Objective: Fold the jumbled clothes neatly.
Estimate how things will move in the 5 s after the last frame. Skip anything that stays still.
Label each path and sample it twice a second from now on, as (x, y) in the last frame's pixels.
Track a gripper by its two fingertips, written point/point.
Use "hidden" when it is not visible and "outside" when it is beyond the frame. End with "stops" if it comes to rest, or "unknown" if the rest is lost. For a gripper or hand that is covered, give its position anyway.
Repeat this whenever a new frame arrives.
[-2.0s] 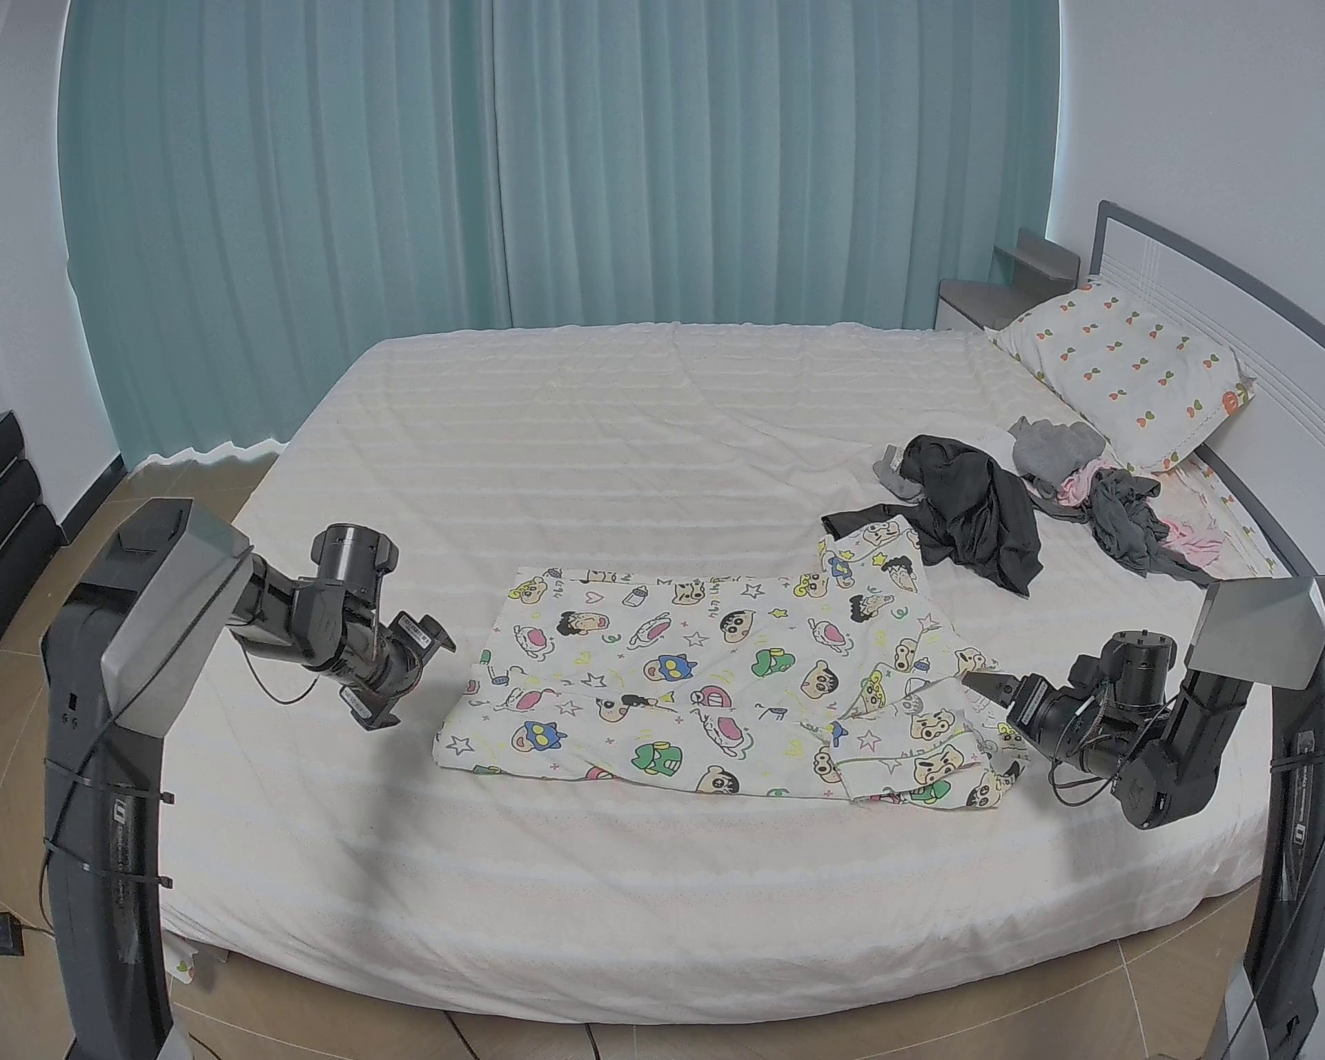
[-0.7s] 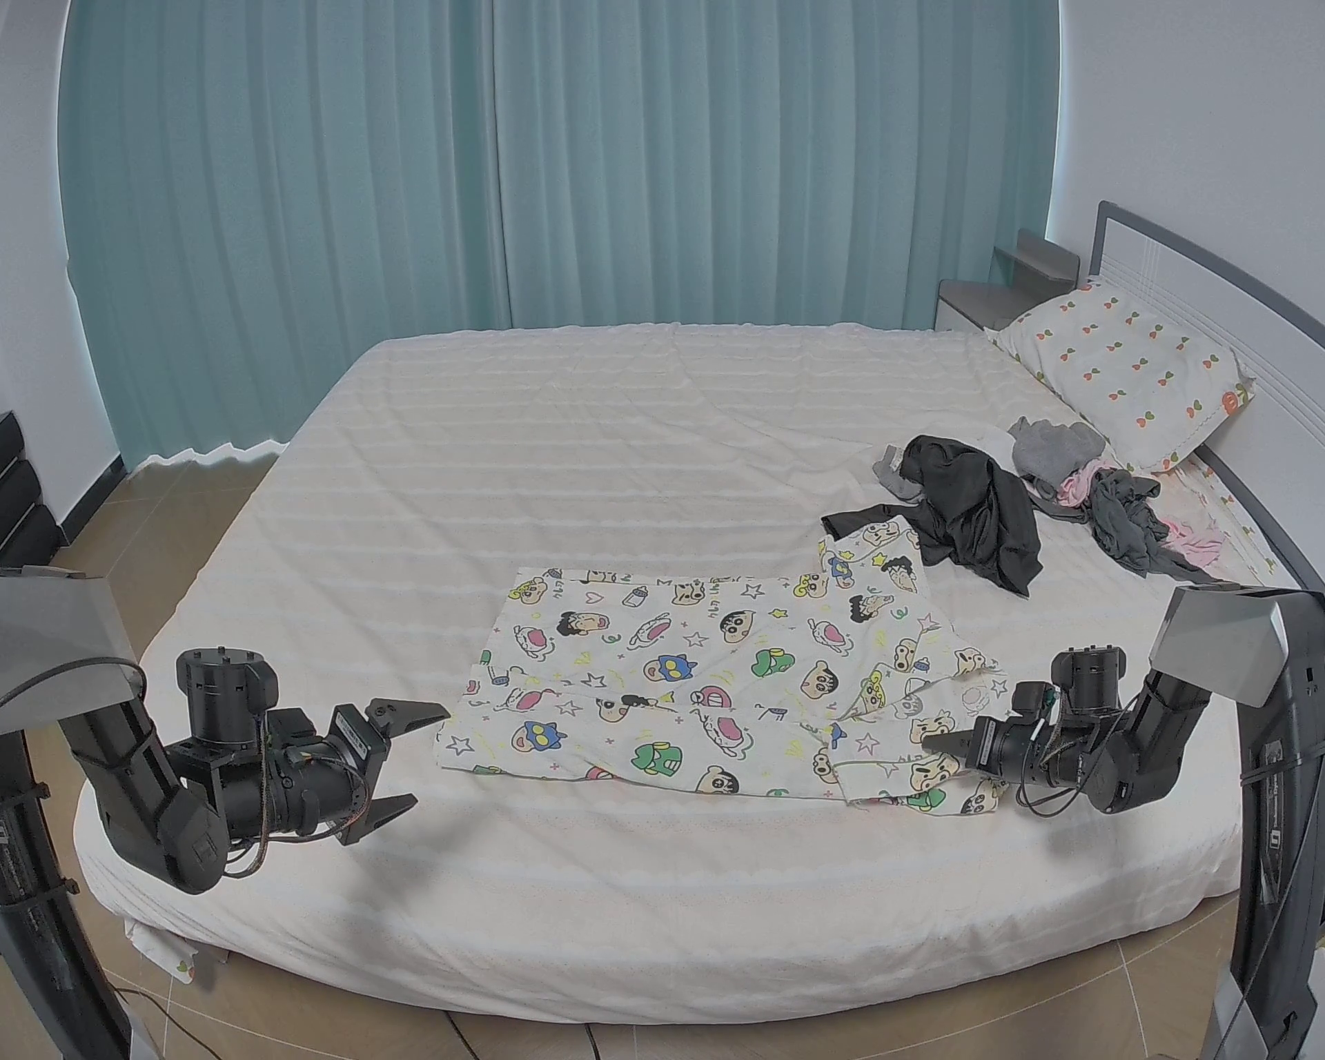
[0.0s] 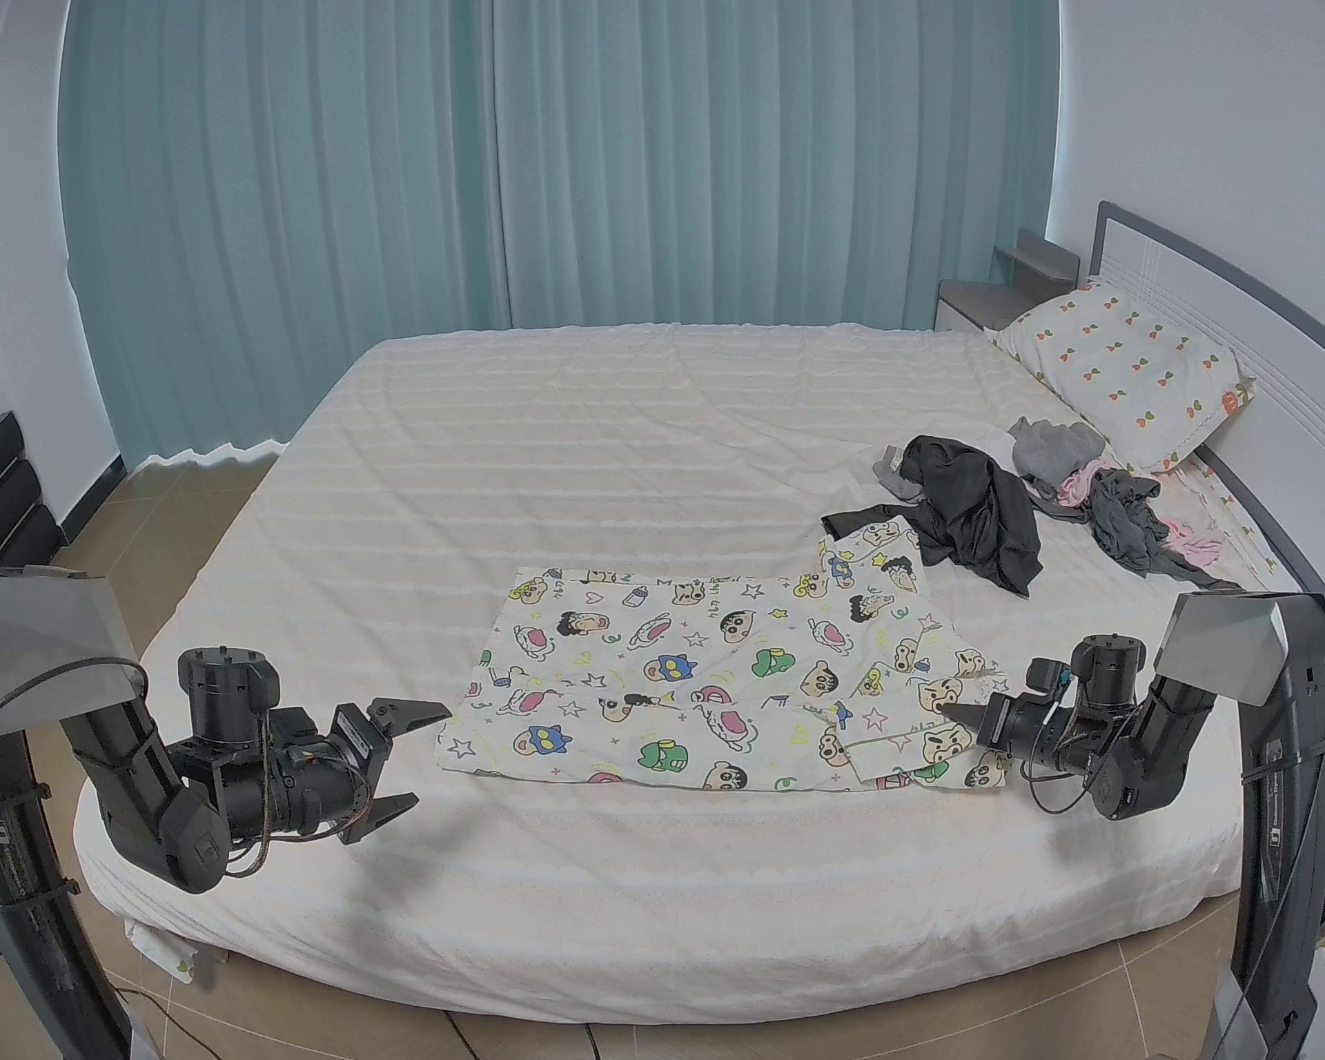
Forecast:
white cartoon-print shirt: (737, 677) (737, 675) (737, 675) (737, 675) (737, 675) (737, 675) (737, 675) (738, 679) (739, 716) (739, 744) (739, 753)
robot's left gripper: (415, 797)/(446, 716) (415, 798)/(446, 717) (415, 799)/(447, 718) (416, 799)/(447, 719) (416, 802)/(449, 722) (419, 803)/(452, 724) (417, 802)/(450, 722) (416, 798)/(449, 718) (416, 800)/(450, 721) (417, 780)/(465, 724) (428, 771)/(497, 753)
robot's right gripper: (947, 706)/(949, 707) (944, 697)/(947, 697) (941, 681)/(984, 697) (936, 671)/(982, 687) (904, 717)/(954, 733) (927, 672)/(976, 692) (886, 736)/(938, 754) (912, 694)/(960, 715) (909, 690)/(958, 711) (887, 714)/(938, 730) (884, 722)/(935, 738)

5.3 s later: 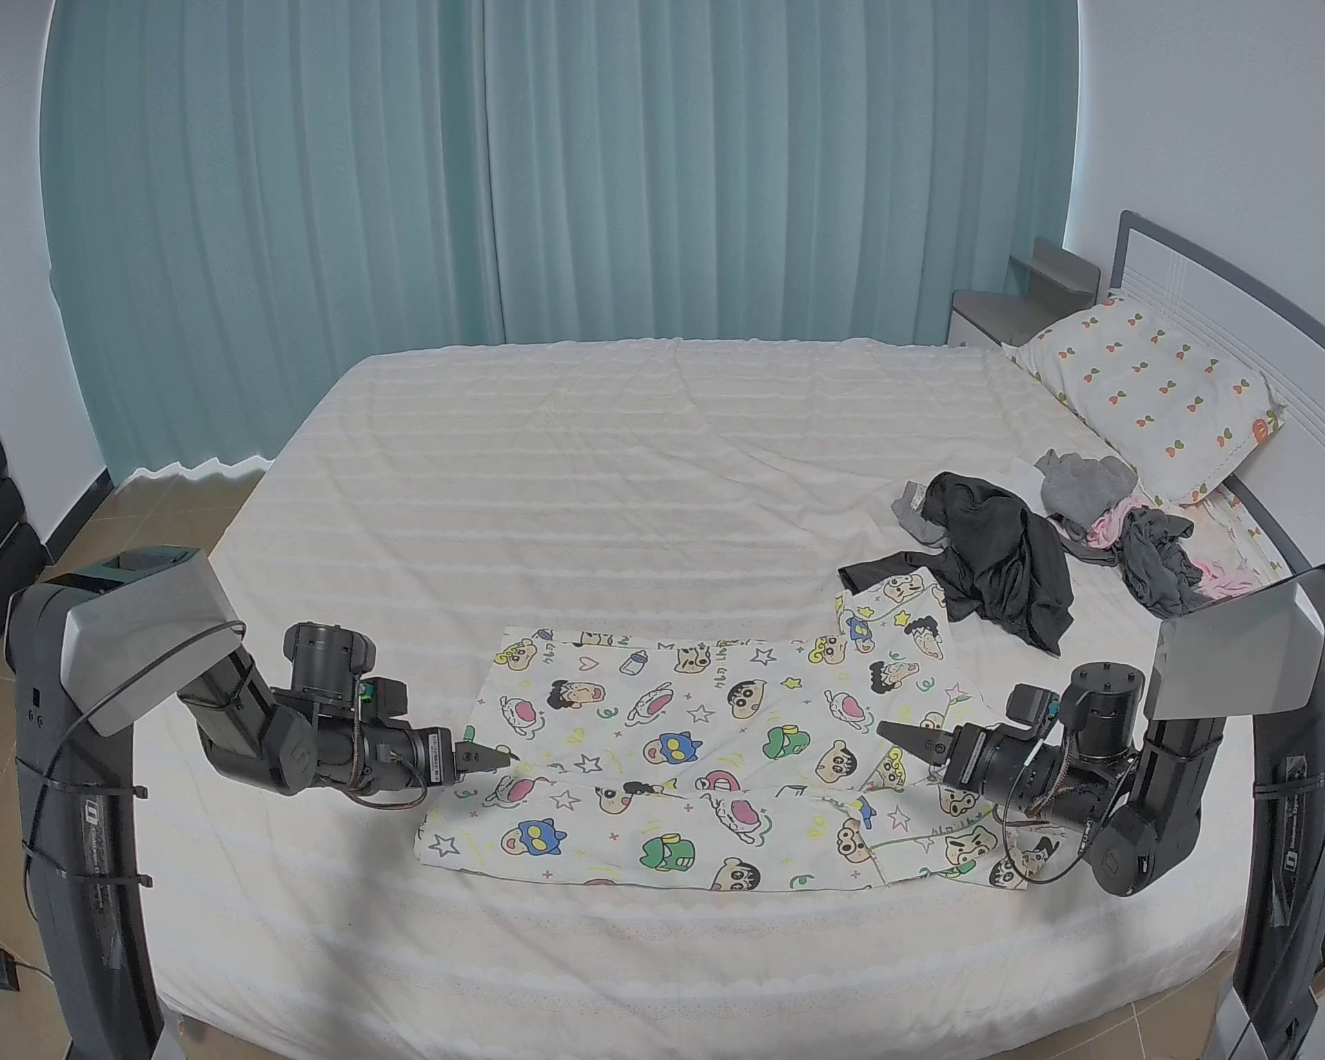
robot's left gripper: (438, 771)/(508, 766) (475, 788)/(489, 787) (469, 792)/(473, 792) (437, 789)/(508, 787) (444, 785)/(516, 783) (474, 784)/(476, 784) (462, 784)/(464, 784) (443, 809)/(446, 809) (438, 812)/(440, 812) (440, 799)/(443, 799) (417, 810)/(487, 784)

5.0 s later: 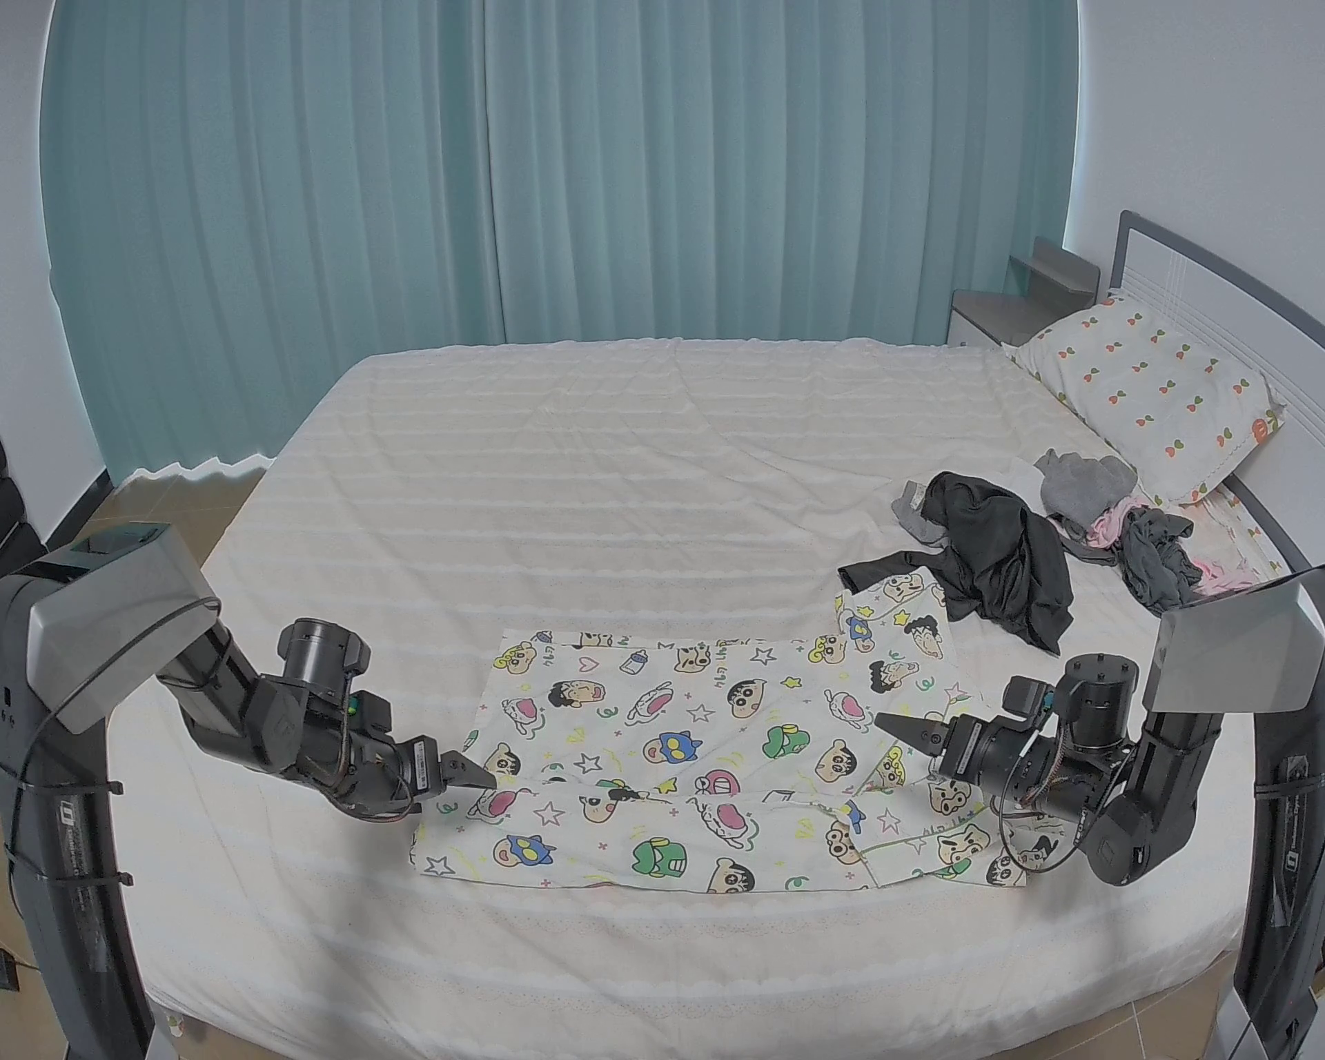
white cartoon-print shirt: (735, 760) (735, 760) (735, 760) (735, 760) (735, 760) (735, 760) (737, 797) (737, 818) stops
robot's left gripper: (417, 810)/(487, 784) (419, 757)/(455, 690) (432, 805)/(462, 737) (436, 811)/(466, 744) (437, 811)/(467, 743) (434, 809)/(465, 743) (435, 818)/(473, 758) (433, 804)/(472, 747) (450, 735)/(505, 693) (450, 657)/(518, 637) (474, 699)/(544, 687)
robot's right gripper: (879, 716)/(931, 734) (874, 743)/(931, 781) (890, 812)/(955, 847) (880, 759)/(939, 795) (831, 798)/(896, 824) (906, 730)/(953, 777) (911, 726)/(958, 772) (909, 727)/(957, 771) (901, 732)/(950, 775) (897, 737)/(947, 780) (893, 745)/(943, 787)

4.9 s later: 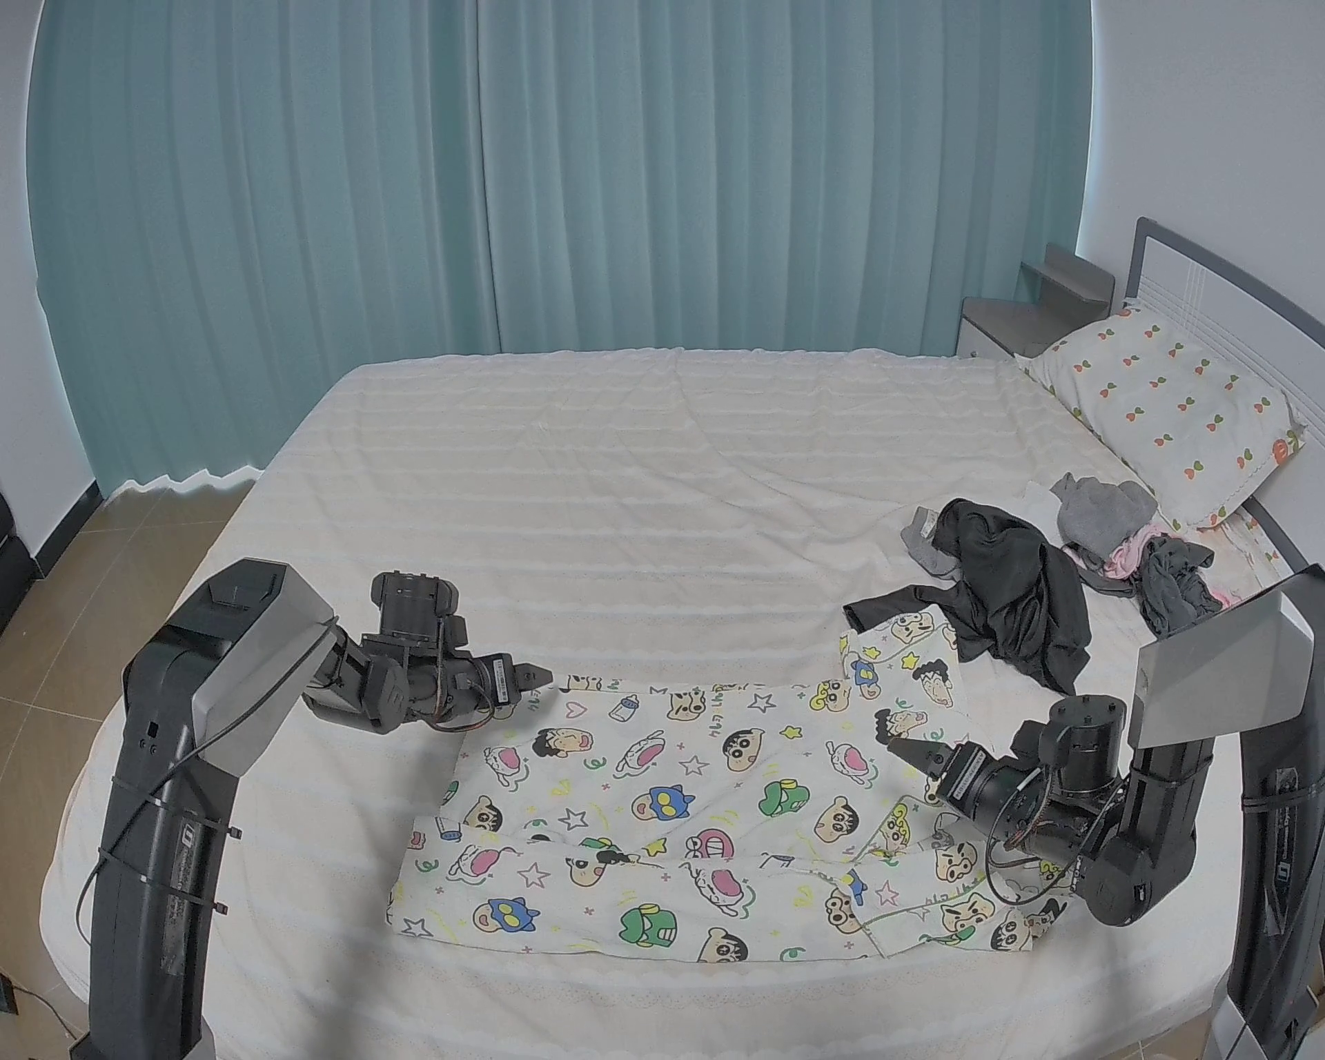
white cartoon-print shirt: (733, 814) (733, 812) (733, 810) (733, 808) (733, 807) (733, 807) (733, 804) (733, 802) (733, 811) (733, 833) (733, 852)
robot's left gripper: (474, 695)/(543, 683) (488, 699)/(533, 689) (500, 682)/(503, 681) (492, 670)/(495, 669) (491, 663)/(494, 661) (492, 662)/(496, 661) (485, 654)/(489, 653) (482, 645)/(485, 644) (470, 658)/(474, 657) (451, 714)/(455, 714) (443, 785)/(447, 785)
robot's right gripper: (893, 744)/(944, 786) (892, 745)/(943, 787) (894, 729)/(948, 765) (902, 639)/(959, 677) (908, 652)/(965, 679) (892, 660)/(940, 674) (929, 640)/(931, 640) (938, 641)/(940, 642) (951, 661)/(954, 661) (962, 722)/(964, 722) (964, 818)/(967, 817)

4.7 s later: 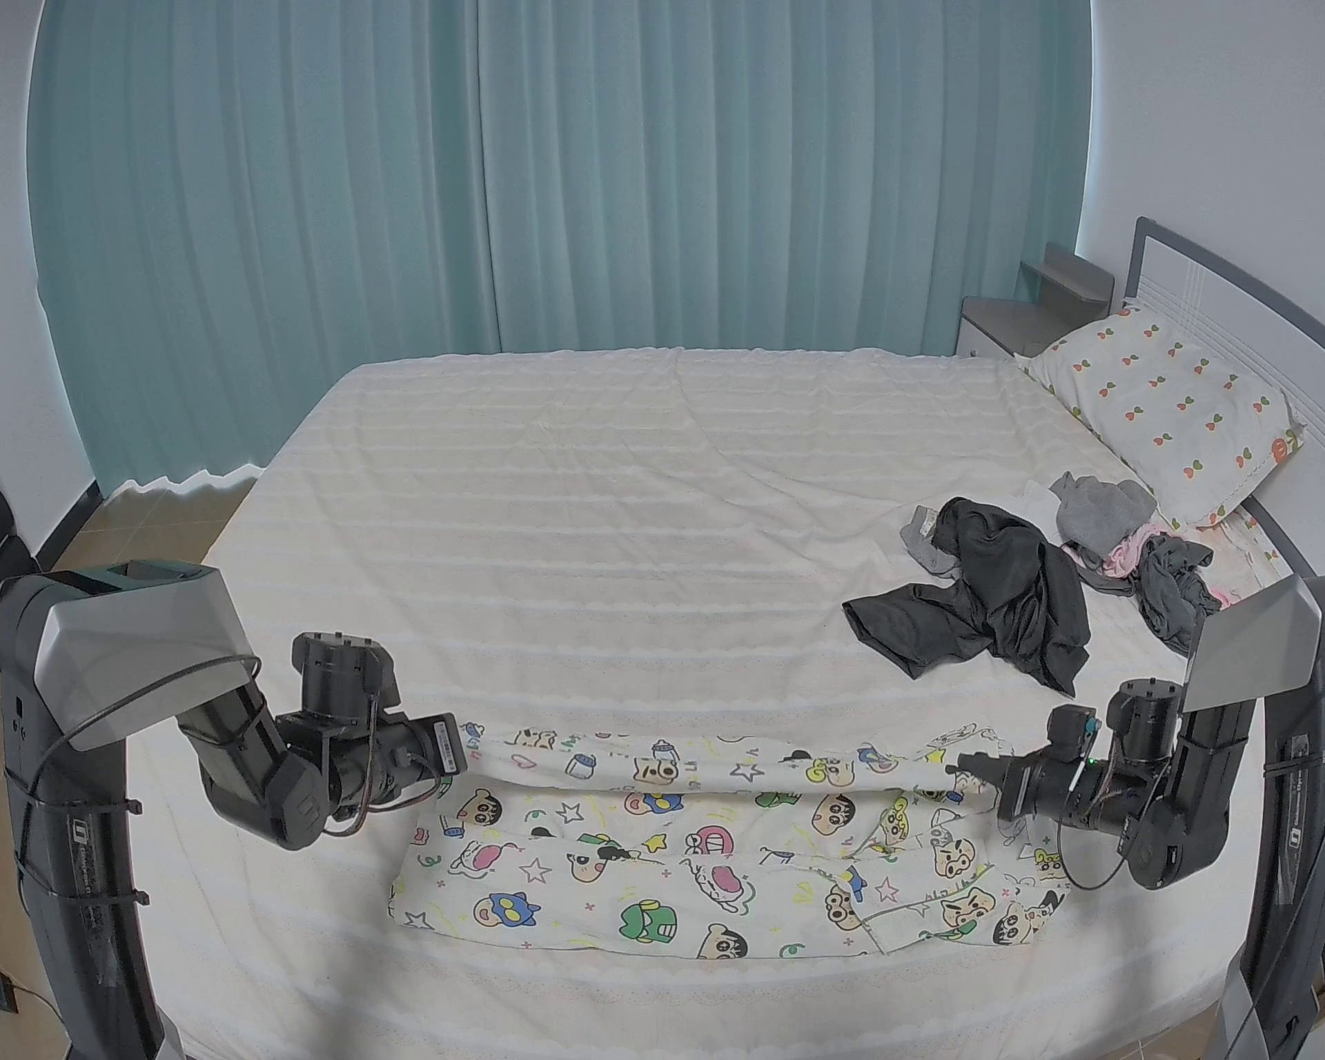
robot's left gripper: (445, 746)/(449, 745) (442, 797)/(446, 796) (392, 832)/(471, 820) (392, 826)/(430, 757) (402, 791)/(416, 709) (410, 822)/(430, 744) (411, 825)/(433, 749) (411, 828)/(436, 755) (413, 831)/(439, 758) stops
robot's right gripper: (964, 767)/(966, 766) (961, 838)/(964, 837) (959, 842)/(1011, 822) (1001, 767)/(1052, 770) (957, 748)/(1008, 769) (952, 769)/(1001, 790) (945, 765)/(995, 786) (933, 761)/(983, 780) (933, 761)/(988, 782) (942, 766)/(998, 790) (945, 759)/(999, 786)

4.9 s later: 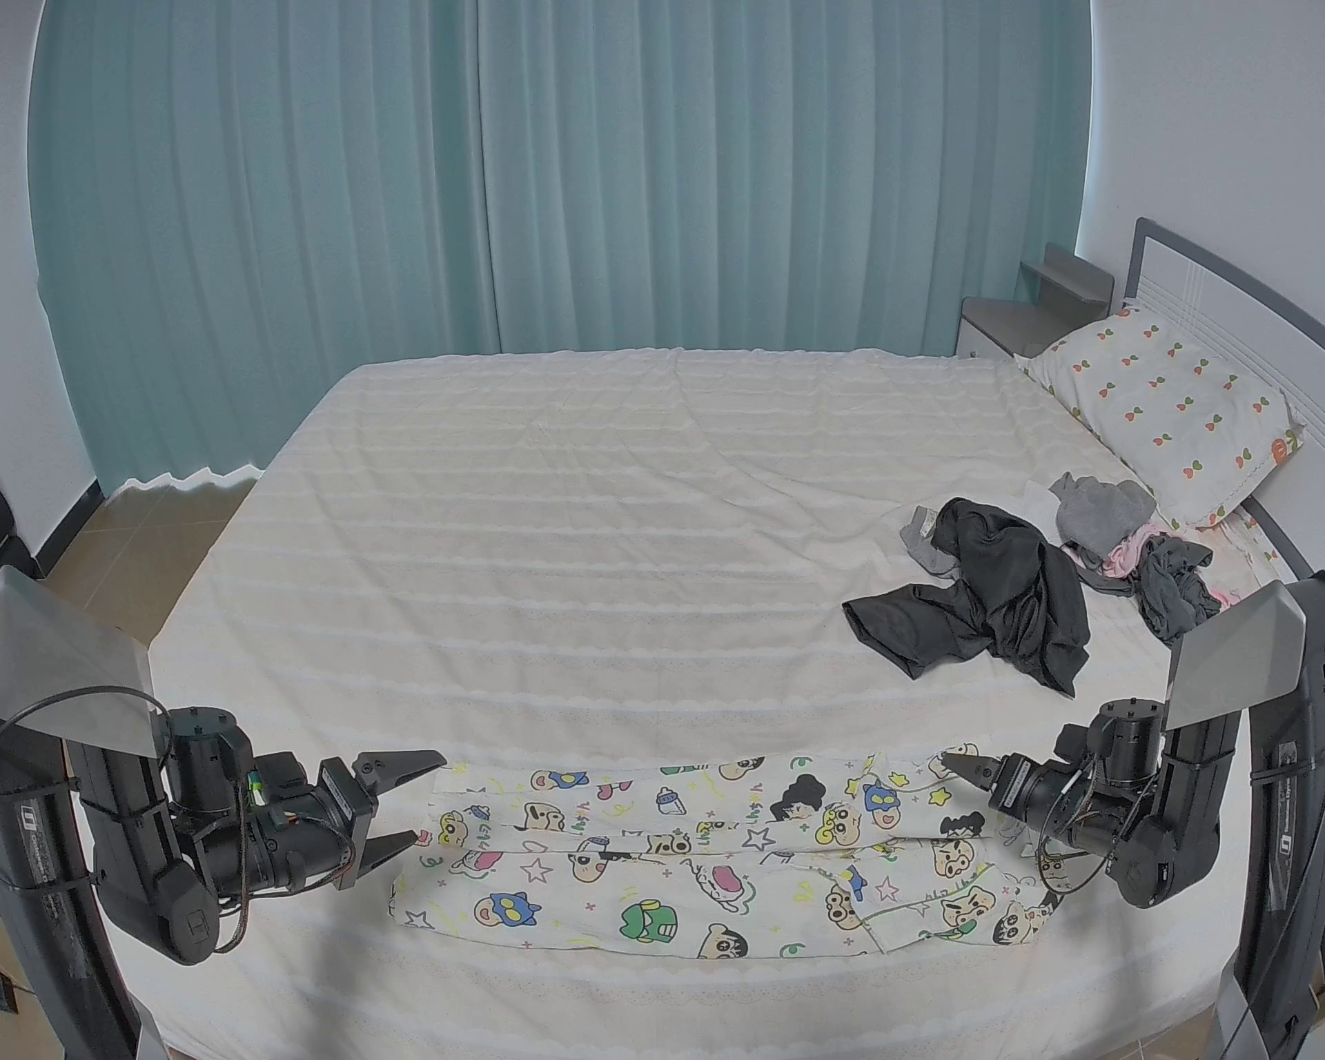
robot's right gripper: (947, 758)/(1001, 786) (967, 777)/(974, 780) (970, 767)/(972, 767) (963, 747)/(1013, 768) (947, 685)/(1007, 710) (860, 715)/(927, 734) (833, 754)/(902, 768) (856, 759)/(888, 765) (869, 749)/(873, 750) (857, 747)/(860, 748) (829, 740)/(900, 750)

